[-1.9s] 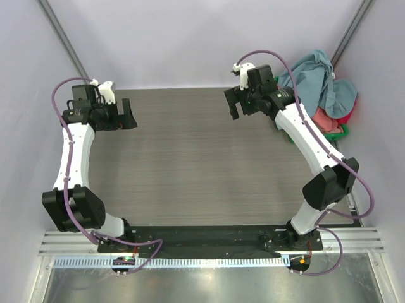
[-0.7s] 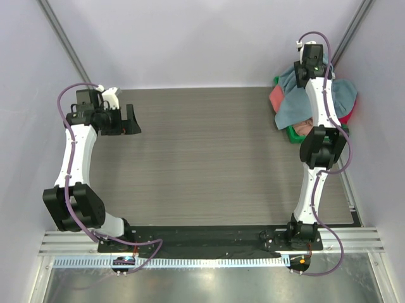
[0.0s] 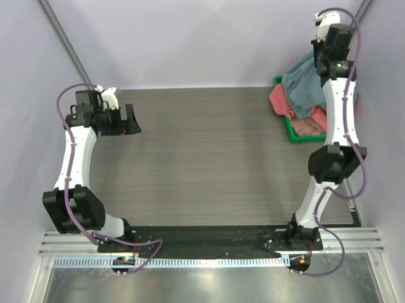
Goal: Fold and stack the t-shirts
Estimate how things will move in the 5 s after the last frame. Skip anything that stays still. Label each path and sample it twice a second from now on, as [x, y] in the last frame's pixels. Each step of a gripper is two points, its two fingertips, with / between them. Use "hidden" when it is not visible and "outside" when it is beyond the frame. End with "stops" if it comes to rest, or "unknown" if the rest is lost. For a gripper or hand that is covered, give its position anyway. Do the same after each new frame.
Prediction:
blue-grey t-shirt: [318, 84] [246, 98] [204, 124] [205, 125] [206, 125] [206, 125] [207, 124] [182, 132] [182, 141] [181, 148] [182, 148]
robot's left gripper: [121, 131]/[140, 130] [125, 131]/[143, 128] [125, 134]/[144, 131] [117, 138]/[138, 136] [99, 161]/[122, 158] [98, 169]/[121, 166] [97, 170]/[120, 166] [99, 161]/[122, 156] [94, 142]/[118, 139] [111, 153]/[130, 151] [117, 160]/[133, 158]
robot's right gripper: [323, 54]/[323, 54] [260, 29]/[260, 29] [238, 84]/[248, 72] [202, 115]/[207, 103] [178, 143]/[180, 134] [173, 145]/[175, 136] [173, 142]/[173, 142] [148, 89]/[148, 89] [190, 47]/[190, 47] [230, 95]/[230, 95] [235, 99]/[235, 99]

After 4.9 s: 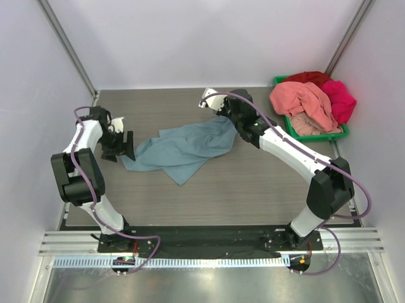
blue-grey t-shirt: [182, 148] [183, 148] [183, 147] [184, 147] [185, 137] [187, 114] [197, 120] [208, 145] [202, 147] [192, 151] [190, 153]
robot's left gripper: [118, 161]/[135, 159] [120, 159]/[130, 158] [123, 153]/[126, 153] [120, 157]/[126, 156] [122, 146]/[122, 146] [103, 88]/[103, 88] [118, 134]/[118, 134] [122, 146]/[122, 146] [105, 159]/[105, 159] [88, 164]/[88, 164] [89, 169]/[89, 169]
robot's right gripper: [234, 99]/[234, 99] [235, 99]/[235, 99] [236, 99]/[236, 99] [238, 99]/[238, 99] [239, 95]/[239, 95] [276, 30]/[276, 30] [267, 106]/[278, 98] [251, 99]/[262, 92] [263, 115]/[272, 110] [267, 122]/[277, 117] [269, 123]/[280, 119]

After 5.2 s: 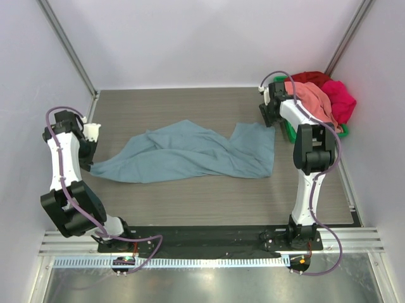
robot's left gripper: [89, 170]/[89, 170] [88, 176]/[88, 176] [86, 177]/[87, 177] [70, 160]/[92, 164] [108, 128]/[125, 131] [121, 122]/[138, 122] [123, 126]/[139, 126] [133, 115]/[148, 116] [153, 122]/[161, 123] [164, 128]/[169, 129] [165, 126]/[165, 126]
robot's right gripper: [269, 126]/[279, 122] [268, 127]/[276, 125] [268, 125]/[273, 124] [267, 121]/[267, 121] [265, 122]/[274, 120] [268, 120]/[277, 117] [265, 121]/[266, 120] [264, 118]/[264, 118] [263, 101]/[263, 101] [265, 103]/[265, 103] [265, 97]/[265, 97]

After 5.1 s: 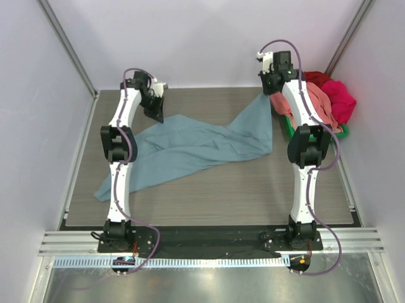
blue-grey t-shirt: [186, 148] [174, 95] [190, 121] [189, 121] [189, 121] [189, 121] [189, 121] [189, 121] [187, 112] [200, 101] [202, 109]
robot's left gripper: [163, 121]/[163, 121] [147, 88]/[147, 89] [148, 140]/[159, 144] [164, 134]/[170, 136] [176, 133]/[182, 136] [174, 136]/[181, 139] [179, 136]/[184, 139] [180, 138]/[180, 138] [158, 116]/[158, 116] [108, 86]/[109, 86] [59, 86]/[59, 86]
robot's right gripper: [266, 92]/[266, 92] [272, 80]/[272, 80] [271, 113]/[271, 113] [270, 115]/[270, 115] [271, 116]/[271, 116] [270, 118]/[270, 118] [270, 118]/[270, 118] [270, 119]/[270, 119] [277, 89]/[277, 89] [290, 48]/[290, 48] [340, 29]/[340, 29]

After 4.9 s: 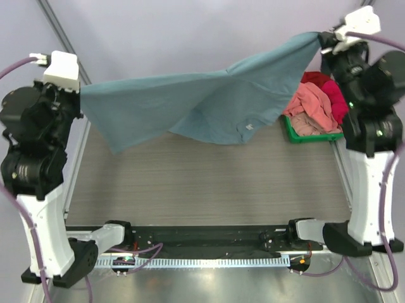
blue-grey t-shirt: [202, 101] [202, 132] [198, 152] [194, 152] [192, 148] [192, 147] [192, 148] [193, 154] [193, 160] [193, 163] [193, 164]
robot's left gripper: [70, 84]/[70, 84] [19, 74]/[19, 74] [95, 76]/[96, 76] [127, 96]/[127, 96] [126, 89]/[126, 89] [126, 90]/[126, 90] [122, 96]/[122, 96] [122, 106]/[122, 106] [118, 117]/[118, 117] [119, 126]/[119, 126] [109, 133]/[114, 135]
robot's right gripper: [322, 32]/[322, 32] [396, 12]/[396, 12] [301, 27]/[301, 27] [260, 79]/[260, 79] [256, 71]/[256, 71] [255, 66]/[255, 66] [265, 69]/[265, 69] [261, 94]/[261, 94] [260, 107]/[260, 107] [258, 124]/[258, 124] [257, 136]/[260, 132]

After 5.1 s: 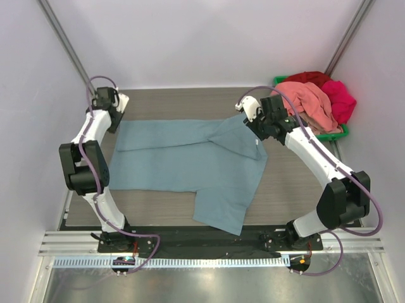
robot's left gripper: [104, 127]/[111, 130] [119, 130]/[127, 134] [118, 141]/[124, 144] [118, 145]/[124, 148] [116, 147]/[122, 150] [113, 146]/[121, 148] [115, 149]/[121, 149] [119, 151]/[123, 151] [115, 150]/[121, 151] [119, 149]/[119, 149] [114, 144]/[114, 144]
robot's right gripper: [256, 133]/[260, 129] [238, 134]/[241, 130] [232, 131]/[235, 127] [231, 135]/[232, 134] [227, 141]/[227, 141] [221, 144]/[223, 141] [234, 128]/[237, 126] [235, 125]/[237, 123] stops

